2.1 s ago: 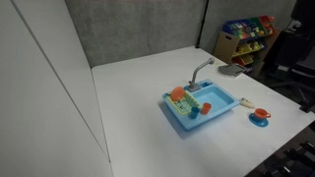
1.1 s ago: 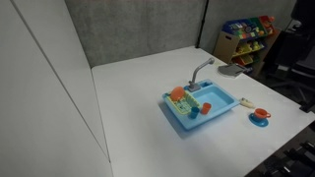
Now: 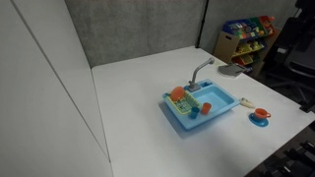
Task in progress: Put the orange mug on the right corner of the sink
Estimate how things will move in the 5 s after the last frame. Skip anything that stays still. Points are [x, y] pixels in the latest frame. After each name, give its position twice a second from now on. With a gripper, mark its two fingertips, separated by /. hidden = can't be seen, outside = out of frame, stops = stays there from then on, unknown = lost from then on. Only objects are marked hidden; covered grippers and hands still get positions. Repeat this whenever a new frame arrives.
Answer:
gripper: [301, 52]/[281, 61] [293, 50]/[272, 53] [277, 61]/[257, 62] [275, 65]/[255, 65] [280, 67]/[259, 67] [283, 76]/[262, 74] [273, 85]/[255, 83] [266, 89]/[249, 88] [266, 91]/[249, 90] [267, 92]/[250, 91] [270, 97]/[253, 96]

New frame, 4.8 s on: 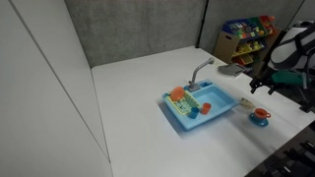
gripper: [269, 95]/[252, 93] [269, 101]/[254, 100] [270, 105]/[255, 105] [271, 105]/[256, 105] [276, 106]/[261, 107] [281, 109]/[266, 111] [279, 110]/[264, 111] [278, 110]/[264, 112] [276, 108]/[264, 112] [273, 106]/[262, 111] [273, 106]/[262, 111]

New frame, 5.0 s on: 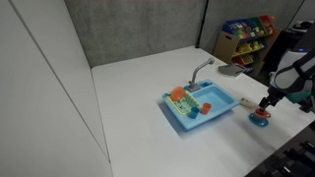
orange mug: [262, 114] [262, 114] [262, 114] [262, 114] [261, 113] [264, 112] [265, 106] [263, 102] [262, 100] [260, 99] [257, 96]
gripper: [273, 106]/[262, 111] [271, 108]/[261, 114] [269, 108]/[261, 113] [265, 110]/[262, 112] [263, 111]/[262, 111] [266, 110]/[265, 111] [268, 105]/[267, 105] [265, 100]/[265, 100] [265, 99]/[265, 99] [264, 99]/[264, 99] [260, 95]/[259, 95]

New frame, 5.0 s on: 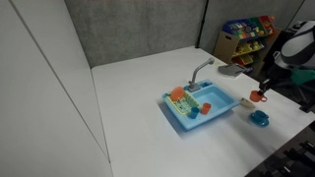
orange mug: [257, 96] [249, 94] [243, 90] [241, 89] [238, 91] [237, 92] [238, 95] [239, 96] stops
gripper: [260, 95]/[259, 95] [252, 92]/[251, 92] [246, 89]/[245, 89] [244, 88]/[243, 88] [241, 90]/[240, 90] [240, 90]/[240, 90] [241, 93]/[240, 93] [242, 95]/[242, 95] [241, 96]/[240, 96] stops

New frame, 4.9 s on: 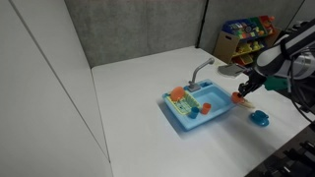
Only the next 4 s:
gripper: [242, 96]/[239, 97] [246, 95]/[236, 96] [251, 87]/[240, 88] [258, 82]/[246, 84] [273, 74]/[259, 75] [292, 65]/[277, 66] outside/[298, 54] outside outside

